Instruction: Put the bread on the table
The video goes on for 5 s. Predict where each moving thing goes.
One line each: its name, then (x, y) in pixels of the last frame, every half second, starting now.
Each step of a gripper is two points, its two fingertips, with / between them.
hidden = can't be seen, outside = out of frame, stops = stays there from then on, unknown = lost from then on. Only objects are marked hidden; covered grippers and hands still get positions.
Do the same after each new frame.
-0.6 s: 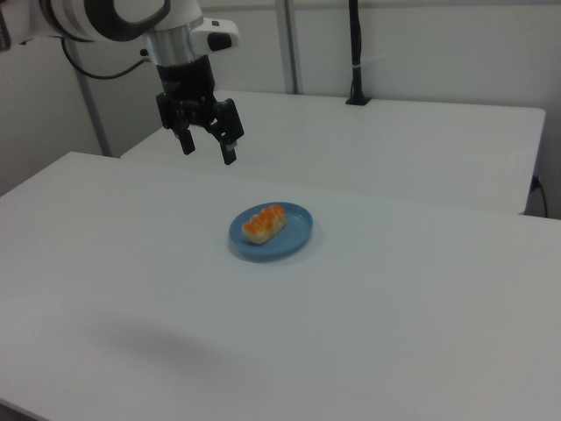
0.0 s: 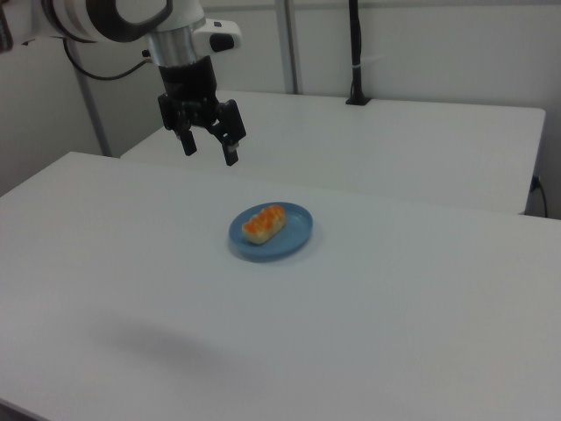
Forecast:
orange-topped bread roll: (264, 224) (264, 224) (264, 224) (264, 224) (264, 224) (264, 224) (264, 224) (264, 224) (266, 224) (242, 219) (203, 211)
gripper: (231, 162)/(193, 154) (232, 162)/(194, 154) (234, 161)/(192, 156) (235, 163)/(192, 158) (254, 167)/(213, 161) (280, 199)/(250, 188) (282, 214)/(257, 200) (275, 233)/(252, 218) (267, 233)/(251, 221) (264, 219)/(261, 216) (207, 188)/(205, 187)

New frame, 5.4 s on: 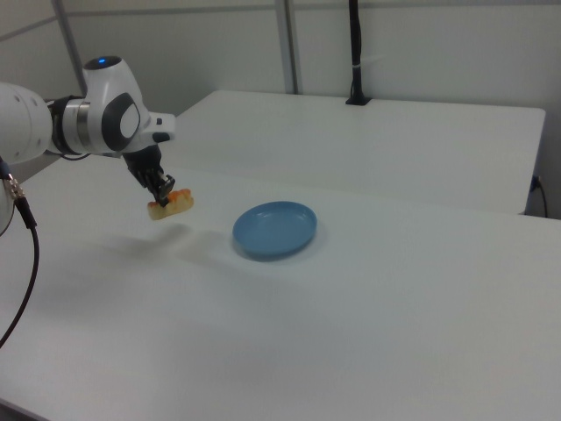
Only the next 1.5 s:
orange-topped bread roll: (171, 204) (166, 219) (160, 232) (160, 232)
gripper: (164, 204)/(161, 203) (151, 229)/(148, 228) (161, 235)/(150, 229) (177, 207)/(155, 195)

